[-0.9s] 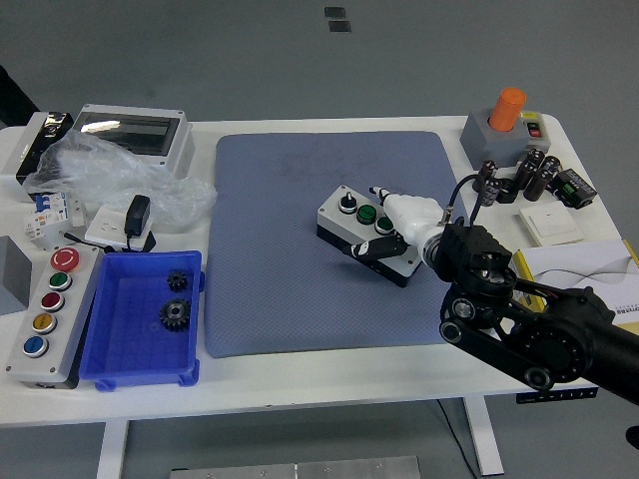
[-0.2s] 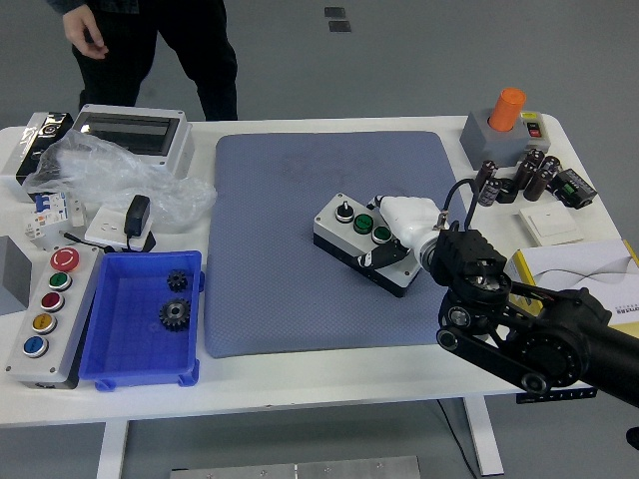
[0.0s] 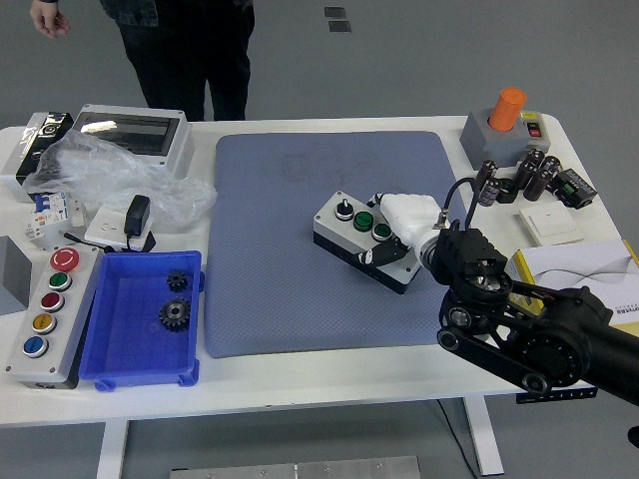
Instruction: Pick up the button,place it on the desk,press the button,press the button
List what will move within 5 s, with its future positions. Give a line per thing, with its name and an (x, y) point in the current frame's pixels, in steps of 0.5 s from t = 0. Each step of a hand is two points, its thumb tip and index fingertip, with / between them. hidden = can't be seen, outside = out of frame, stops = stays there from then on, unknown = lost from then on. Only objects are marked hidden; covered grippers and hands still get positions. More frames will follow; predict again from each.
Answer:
grey four-button control box: (366, 242) (350, 233) (327, 244) (336, 249) (339, 250) (339, 254) (342, 252) (347, 247) (353, 243) stops
white and black robot hand: (353, 257)/(368, 204) (339, 254)/(346, 196) (333, 270)/(308, 211) (337, 272)/(315, 217) (341, 274)/(318, 220) (344, 274)/(323, 223) (346, 271)/(327, 219) (349, 266)/(334, 214) (352, 261)/(339, 209) (354, 264)/(340, 208) (346, 253)/(337, 187)
human hand on the left: (55, 28)/(66, 32) (163, 67)/(170, 72) (183, 58)/(193, 63) (194, 77)/(195, 84) (192, 90)/(193, 97) stops
human hand on the right: outside (250, 69)/(259, 69) (365, 94)/(373, 92) (355, 90)/(364, 88) (354, 88)/(363, 87) (353, 92)/(361, 90) stops

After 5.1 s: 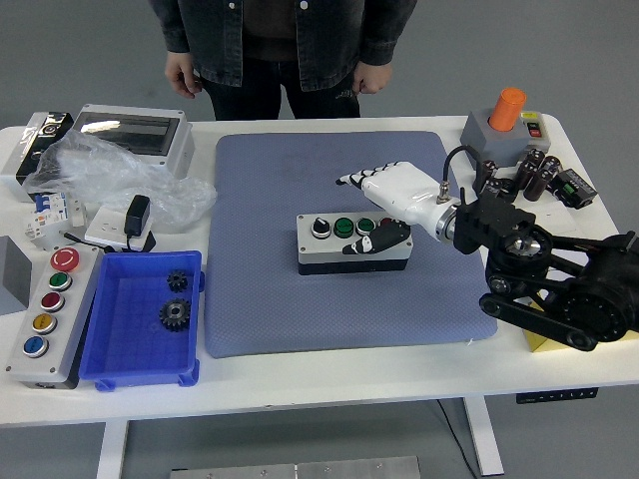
white and black robot hand: (343, 250)/(336, 182) (399, 202)/(412, 120) (409, 219)/(408, 168) (406, 232)/(390, 203) (404, 240)/(387, 219) (403, 241)/(388, 220) (403, 197)/(386, 175) (378, 184)/(379, 140) (378, 170)/(401, 115) (443, 120)/(451, 89) (467, 143)/(466, 110)
human hand on the left: (193, 90)/(194, 97) (192, 90)/(193, 97) (192, 91)/(193, 98) (193, 91)/(194, 98) (193, 91)/(194, 98) (176, 61)/(176, 68) outside outside outside outside outside
human hand on the right: (353, 93)/(361, 91) (353, 93)/(361, 91) (353, 93)/(361, 91) (353, 93)/(361, 91) (353, 93)/(361, 91) (337, 91)/(346, 92) (124, 72)/(132, 76) outside outside outside outside

